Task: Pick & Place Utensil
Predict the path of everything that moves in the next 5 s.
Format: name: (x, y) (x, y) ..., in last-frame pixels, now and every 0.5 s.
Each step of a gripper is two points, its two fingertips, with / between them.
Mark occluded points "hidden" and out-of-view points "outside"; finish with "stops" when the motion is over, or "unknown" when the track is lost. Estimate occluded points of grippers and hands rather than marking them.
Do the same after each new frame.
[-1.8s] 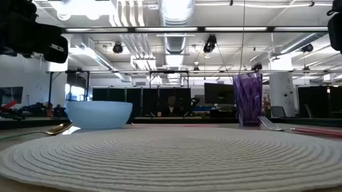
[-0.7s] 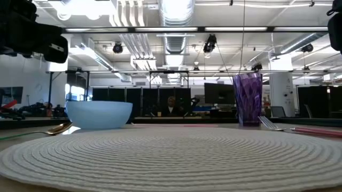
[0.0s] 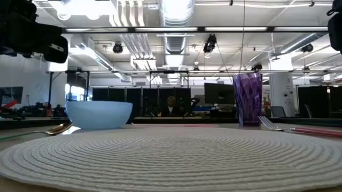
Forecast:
robot's left gripper: (58, 36)/(58, 36) (58, 36)/(58, 36) (58, 36)/(58, 36) (58, 35)/(58, 35) (67, 43)/(63, 40) (84, 47)/(78, 35) (86, 33)/(87, 23) (89, 34)/(95, 27) (93, 51)/(101, 45) (95, 71)/(102, 67) (92, 86)/(99, 84)

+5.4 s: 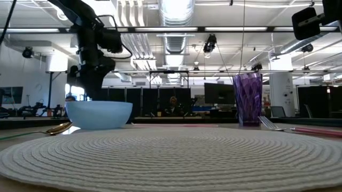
light blue bowl: (99, 115) (99, 115) (101, 115) (102, 115) (104, 111) (112, 86) (120, 60) (132, 44) (154, 44) (171, 65) (172, 90)
robot's left gripper: (90, 96)/(97, 95) (88, 104)/(95, 104) (88, 110)/(93, 110) (90, 110)/(90, 110) (90, 105)/(90, 105) (97, 83)/(97, 83) (106, 68)/(106, 68) (109, 57)/(109, 57) (124, 60)/(124, 60) (132, 78)/(132, 78) (124, 96)/(124, 96)
robot's right gripper: outside outside outside outside outside outside outside outside outside outside/(331, 3) (340, 6)/(331, 12)

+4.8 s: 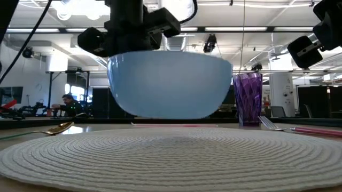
light blue bowl: (170, 84) (174, 100) (176, 107) (175, 109) stops
robot's left gripper: (126, 87)/(126, 87) (125, 99)/(125, 99) (130, 99)/(131, 99) (129, 99)/(132, 99) (126, 99)/(135, 98) (120, 82)/(130, 80) (140, 54)/(149, 47) (173, 60)/(178, 54) (160, 48)/(163, 43) (141, 40)/(142, 36) (136, 32)/(136, 29)
robot's right gripper: (339, 6)/(331, 12) (340, 6)/(331, 12) (340, 6)/(331, 12) (340, 6)/(331, 12) (340, 4)/(331, 10) (340, 3)/(331, 9) outside outside outside outside/(271, 1) outside/(277, 1)

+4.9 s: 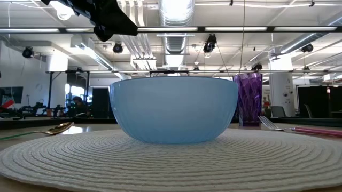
purple faceted cup: (248, 100) (248, 100) (248, 100) (248, 100) (248, 100) (248, 100) (248, 100) (249, 97) (246, 82) (237, 62) (230, 59)
robot's left gripper: (136, 32)/(136, 29) (134, 35)/(134, 32) (134, 36)/(134, 33) (133, 37)/(133, 33) (133, 37)/(133, 33) (133, 37)/(133, 34) (133, 37)/(133, 34) (132, 38)/(133, 34) (128, 45)/(128, 41) (123, 50)/(124, 46) (119, 55)/(120, 52)
robot's right gripper: outside (262, 17)/(267, 19) (253, 44)/(258, 45) (250, 59)/(255, 61) (250, 72)/(254, 73) (249, 78)/(254, 79) (252, 84)/(254, 84) (253, 82)/(253, 82) (250, 65)/(250, 65) (247, 45)/(247, 45) (237, 44)/(237, 44)

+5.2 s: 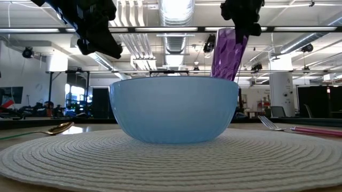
purple faceted cup: (227, 60) (234, 70) (240, 86) (237, 92) stops
robot's right gripper: (235, 45)/(235, 46) (236, 54)/(236, 54) (236, 68)/(236, 68) (232, 75)/(232, 75) (230, 76)/(230, 76) (234, 76)/(234, 76) (234, 75)/(233, 77) (232, 61)/(230, 64) (237, 30)/(237, 34) (255, 14)/(256, 21) (288, 21)/(289, 30)

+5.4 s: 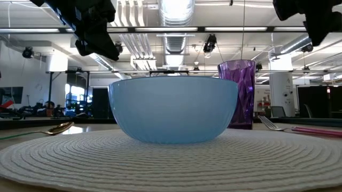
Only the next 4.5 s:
robot's left gripper: (117, 58)/(118, 55) (108, 65)/(109, 62) stops
robot's right gripper: (314, 39)/(317, 46) (317, 42)/(321, 49) outside (324, 38)/(328, 42) (316, 60)/(321, 63) outside (328, 103)/(340, 105) (320, 116)/(332, 118) (322, 128)/(334, 127) (317, 130)/(330, 129)

